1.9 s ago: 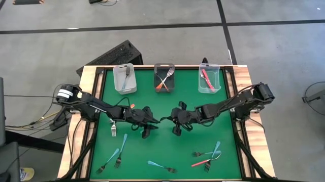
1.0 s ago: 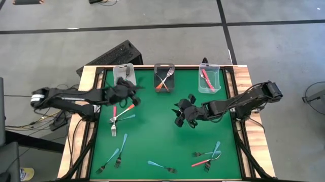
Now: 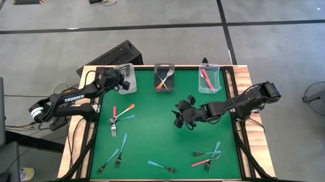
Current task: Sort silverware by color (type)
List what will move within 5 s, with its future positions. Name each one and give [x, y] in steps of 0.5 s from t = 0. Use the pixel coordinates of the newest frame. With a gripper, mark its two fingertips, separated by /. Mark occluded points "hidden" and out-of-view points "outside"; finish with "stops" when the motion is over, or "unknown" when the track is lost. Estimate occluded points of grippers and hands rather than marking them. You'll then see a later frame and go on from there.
blue-handled fork: [124, 69] [127, 75] [128, 78] stops
blue-handled fork: [207, 153] [207, 153] [205, 150] [202, 145] [199, 139] [185, 120] [171, 102] [169, 99] [168, 96] [151, 86] [134, 77]
robot's left gripper: [123, 75]/[125, 76] [128, 75]/[132, 78] [139, 92]/[141, 97] [139, 95]/[141, 100] [138, 94]/[140, 99] [143, 101]/[145, 106] [153, 100]/[155, 105] [159, 91]/[161, 96] [163, 90]/[164, 94] [162, 89]/[162, 89] [141, 77]/[141, 77]
robot's right gripper: [172, 112]/[175, 106] [185, 132]/[187, 126] [201, 153]/[202, 147] [204, 156]/[205, 151] [202, 144]/[202, 144] [182, 117]/[182, 117] [170, 97]/[170, 97] [168, 94]/[168, 94] [167, 95]/[167, 95] [167, 95]/[168, 95] [166, 104]/[170, 100]

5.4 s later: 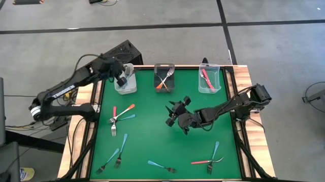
blue-handled fork: [121, 70] hidden hidden hidden [119, 80] stops
pink-handled fork: [207, 161] [207, 161] [207, 161] [207, 161] [207, 163] [207, 164] [207, 164] [203, 157] [196, 135] [201, 104] [211, 71]
blue-handled fork: [213, 158] [213, 158] [213, 158] hidden hidden hidden hidden [212, 155] [208, 146] [206, 139] [206, 139]
robot's left gripper: [123, 68]/[123, 68] [125, 70]/[126, 71] [126, 67]/[131, 71] [144, 85]/[146, 91] [146, 93]/[148, 98] [146, 94]/[148, 100] [145, 94]/[147, 100] stops
robot's right gripper: [166, 106]/[169, 102] [175, 124]/[178, 119] [196, 143]/[197, 138] [208, 163]/[210, 158] [204, 162]/[205, 157] [205, 159]/[206, 154] [207, 168]/[207, 163] [203, 161]/[203, 159] [190, 130]/[191, 129] [196, 104]/[197, 103] [215, 71]/[217, 70]

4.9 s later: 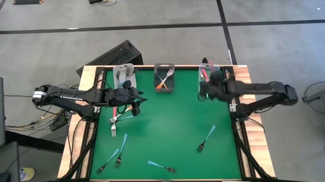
pink-handled fork: [211, 72] [210, 71] [210, 80] stops
blue-handled fork: [206, 139] [206, 139] [206, 139] [206, 139] [206, 139] [206, 139] [191, 133] [170, 111] [164, 106] stops
robot's left gripper: [144, 93]/[146, 99] [140, 97]/[142, 102] [138, 99]/[141, 104] [138, 102]/[141, 107] [139, 102]/[142, 107] [140, 101]/[143, 106] [140, 102]/[143, 107] [150, 110]/[151, 115] [159, 107]/[161, 113] [160, 101]/[162, 105] [159, 102]/[160, 103]
robot's right gripper: [212, 74]/[214, 73] [210, 69]/[212, 68] [206, 75]/[212, 71] [196, 104]/[198, 98] [204, 137]/[202, 131] [206, 142]/[205, 137] [193, 134]/[193, 133] [168, 106]/[168, 106] [165, 109]/[166, 108] [161, 109]/[161, 108] [162, 107]/[162, 106]

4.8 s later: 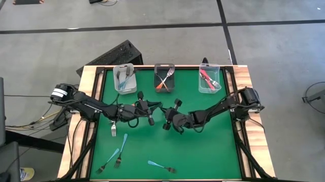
blue-handled fork: [162, 108] [162, 105] [162, 108] [162, 109] [161, 113] [160, 116] [138, 79] [127, 66] [127, 70] [129, 73] [129, 74]
robot's left gripper: [160, 102]/[160, 103] [157, 100]/[160, 106] [157, 103]/[160, 113] [154, 106]/[157, 116] [157, 108]/[158, 117] [158, 114]/[158, 114] [140, 80]/[140, 80] [128, 66]/[128, 66] [129, 68]/[131, 69] [134, 70]/[137, 75] [144, 118]/[143, 125]
robot's right gripper: [160, 109]/[161, 109] [163, 109]/[163, 109] [165, 112]/[165, 111] [166, 110]/[166, 109] [163, 116]/[163, 115] [162, 116]/[163, 115] [164, 111]/[165, 108] [163, 111]/[165, 108] [166, 111]/[167, 109] [165, 116]/[166, 113] [171, 142]/[171, 139]

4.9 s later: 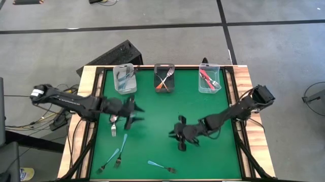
blue-handled fork: [162, 166] [162, 166] [162, 166] [161, 166] [159, 166] [158, 148] [157, 127] [156, 114] [156, 113] [155, 111] [150, 101]
robot's left gripper: [145, 111]/[144, 118] [142, 128]/[141, 135] [143, 128]/[141, 135] [142, 126]/[141, 134] [142, 126]/[140, 133] [144, 129]/[141, 136] [148, 119]/[147, 126] [151, 113]/[152, 119] [150, 110]/[151, 113] [151, 111]/[152, 117] [149, 102]/[149, 102]
robot's right gripper: [169, 136]/[169, 133] [176, 162]/[176, 156] [180, 170]/[184, 168] [172, 172]/[176, 171] [173, 172]/[173, 172] [168, 146]/[168, 146] [162, 125]/[163, 125] [161, 113]/[161, 113] [162, 112]/[162, 112] [161, 112]/[161, 112] [159, 110]/[160, 107]

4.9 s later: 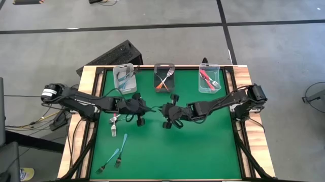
blue-handled fork: [154, 108] [132, 76] [126, 74] [126, 77] stops
orange-handled fork: [122, 113] [122, 113] [122, 113] [122, 113] [122, 113] [122, 113] [126, 113] [135, 123] [146, 129] [150, 126] hidden
robot's left gripper: [150, 108]/[151, 108] [134, 71]/[134, 71] [128, 69]/[129, 70] [132, 82]/[135, 85] [126, 105]/[128, 107] [119, 113]/[120, 115] [119, 114]/[119, 115] [134, 123]/[134, 124] [143, 124]/[143, 124] [150, 121]/[150, 121] [153, 118]/[153, 118]
robot's right gripper: [159, 111]/[160, 109] [160, 116]/[163, 111] [160, 120]/[163, 115] [158, 118]/[161, 113] [155, 118]/[157, 113] [154, 118]/[156, 113] [154, 119]/[156, 113] [153, 124]/[154, 118] [150, 128]/[152, 123] [152, 128]/[154, 123] [155, 125]/[155, 125]

